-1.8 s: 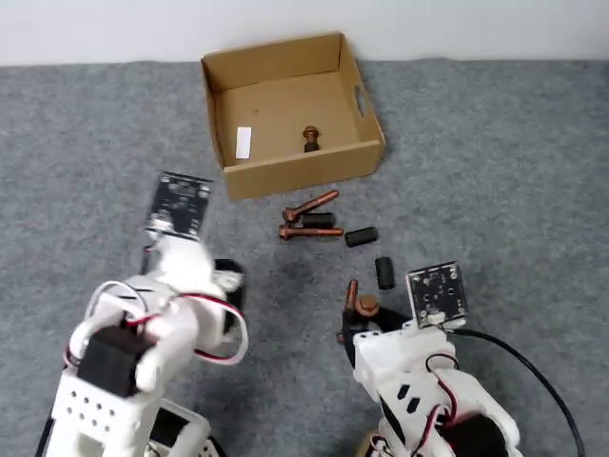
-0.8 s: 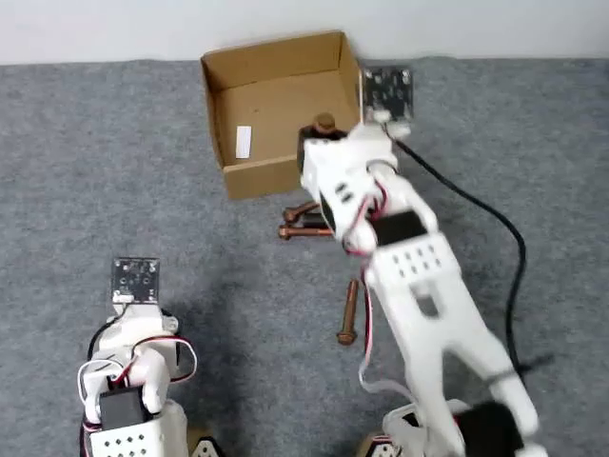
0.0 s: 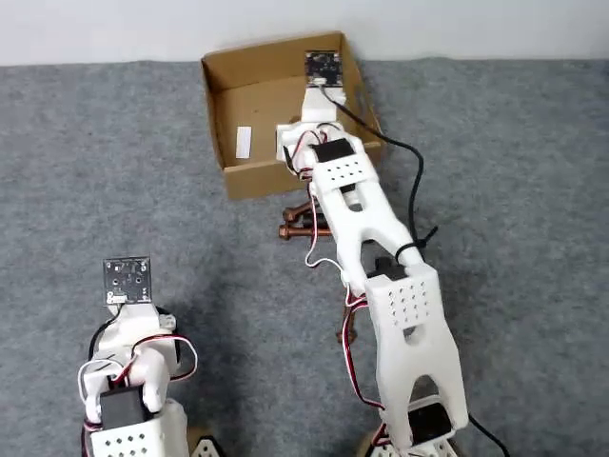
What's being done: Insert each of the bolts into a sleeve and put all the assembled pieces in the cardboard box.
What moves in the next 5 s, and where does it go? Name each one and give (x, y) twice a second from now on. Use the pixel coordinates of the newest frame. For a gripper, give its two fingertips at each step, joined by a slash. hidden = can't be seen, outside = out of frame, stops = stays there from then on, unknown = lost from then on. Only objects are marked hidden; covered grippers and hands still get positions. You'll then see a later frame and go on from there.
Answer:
copper bolt: (295, 131) hidden hidden hidden hidden hidden hidden (292, 147) hidden (292, 147) (292, 147)
copper bolt: (310, 231) (310, 231) (310, 231) (310, 231) (310, 231) (310, 231) (310, 231) (314, 250) stops
right gripper: (285, 147)/(304, 146) (281, 152)/(304, 151) (287, 157)/(313, 154) (299, 168)/(322, 156) (315, 221)/(330, 204) (315, 226)/(329, 207) (315, 230)/(328, 211) (314, 231)/(325, 213) (318, 222)/(328, 206) (336, 220)/(351, 208) (379, 248)/(397, 245)

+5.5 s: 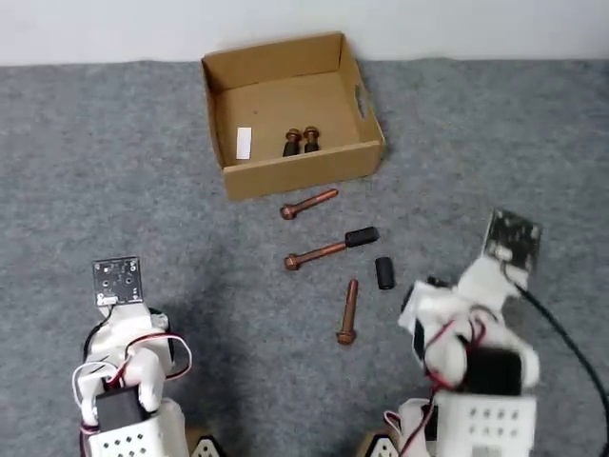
copper bolt: (348, 312) (348, 312) (348, 312) (348, 312) (348, 312) (348, 312) (348, 312) (348, 312) (333, 294) (295, 248) (189, 228)
black sleeve: (437, 285) (470, 298) (490, 306) stops
left gripper: (133, 314)/(156, 312) (158, 294)/(182, 294) (219, 283)/(244, 287) (300, 303)/(325, 313) (325, 308)/(349, 320) (326, 314)/(348, 318) (335, 298)/(354, 307) (339, 312)/(355, 318) (325, 303)/(339, 308) (285, 260)/(300, 263) (188, 243)/(204, 234)
right gripper: (426, 283)/(447, 288) (455, 295)/(479, 308) (473, 303)/(499, 320) stops

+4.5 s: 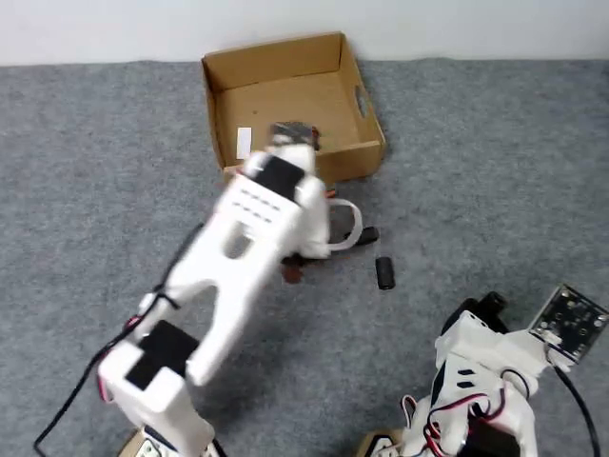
copper bolt: (295, 248) (189, 228) (189, 252) (188, 267) (188, 267) (188, 267) (188, 267) (188, 267) (190, 264) (190, 265) (194, 259)
left gripper: (285, 260)/(300, 263) (188, 243)/(204, 234) (182, 261)/(204, 247) (169, 263)/(191, 251) (151, 250)/(167, 245) (161, 264)/(175, 256) (181, 283)/(190, 257) (203, 283)/(208, 265) (204, 276)/(208, 261) (199, 277)/(203, 260) (204, 270)/(207, 254)

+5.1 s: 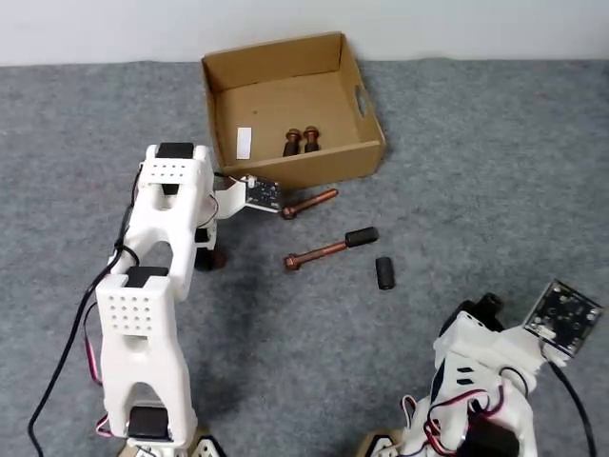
copper bolt: (195, 258) (215, 254) (201, 243) (178, 238) (192, 259) (212, 278) (241, 294) (262, 314) (266, 327) (278, 336) (315, 305)
black sleeve: (487, 308) (487, 308) (448, 298) (382, 303) (336, 328) (303, 344) (288, 347) (280, 350) (284, 347) (286, 344) (315, 314)
left gripper: (206, 268)/(208, 252) (226, 260)/(226, 247) (204, 235)/(215, 242) (173, 229)/(187, 232) (181, 251)/(198, 249) (197, 269)/(216, 265) (227, 282)/(246, 280) (249, 302)/(269, 301) (253, 316)/(274, 317) (261, 310)/(293, 330) (205, 261)/(239, 266)
right gripper: (469, 306)/(495, 321) (469, 306)/(495, 321) (432, 299)/(459, 309) (367, 309)/(393, 309) (324, 338)/(348, 329) (293, 356)/(315, 340) (279, 357)/(299, 340) (271, 359)/(290, 338) (274, 357)/(292, 333) (278, 354)/(295, 330) (305, 314)/(329, 302)

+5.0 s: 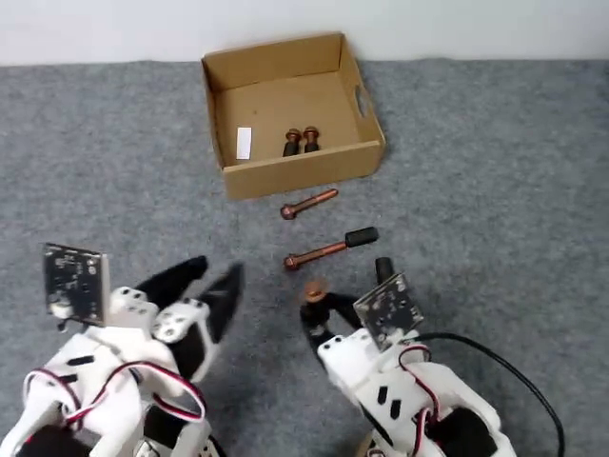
copper bolt: (315, 305) (369, 257) (366, 129) hidden hidden hidden (327, 138) stops
black sleeve: (315, 314) (368, 267) (366, 138) (318, 124) hidden hidden hidden (331, 138) stops
left gripper: (205, 261)/(239, 266) (128, 268)/(148, 262) (135, 283)/(157, 279) (132, 288)/(152, 283) (132, 288)/(152, 283) (132, 288)/(152, 283) (132, 288)/(152, 283) (128, 290)/(147, 284) stops
right gripper: (305, 314)/(329, 302) (355, 266)/(382, 261) (351, 139)/(381, 136) (310, 132)/(325, 121) (316, 148)/(331, 132) (318, 152)/(335, 136) (320, 157)/(340, 140) (335, 211)/(358, 198) (355, 267)/(380, 261) (365, 277)/(391, 273) (378, 278)/(399, 275)

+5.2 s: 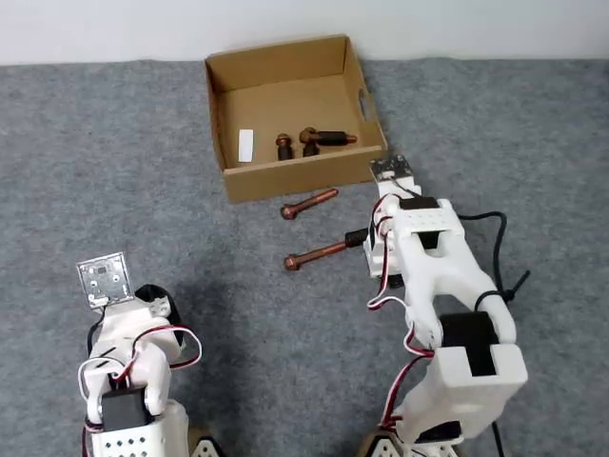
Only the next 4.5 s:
copper bolt: (315, 255) (315, 255) (315, 255) (315, 255) (315, 255) (315, 255) (315, 255) (315, 255) (308, 247) (286, 223)
black sleeve: (392, 272) hidden hidden (421, 306) (425, 304) (430, 303) stops
left gripper: (128, 292)/(147, 287) (128, 292)/(147, 287) (130, 293)/(149, 287) (140, 295)/(162, 290) (195, 274)/(216, 275) (250, 253)/(270, 260) (289, 241)/(307, 253) (302, 244)/(317, 259) (294, 248)/(306, 262) (268, 229)/(283, 236)
right gripper: (383, 279)/(402, 276) (394, 278)/(415, 278) (403, 282)/(426, 284) (404, 306)/(432, 311) (410, 303)/(437, 310) (415, 300)/(442, 308) stops

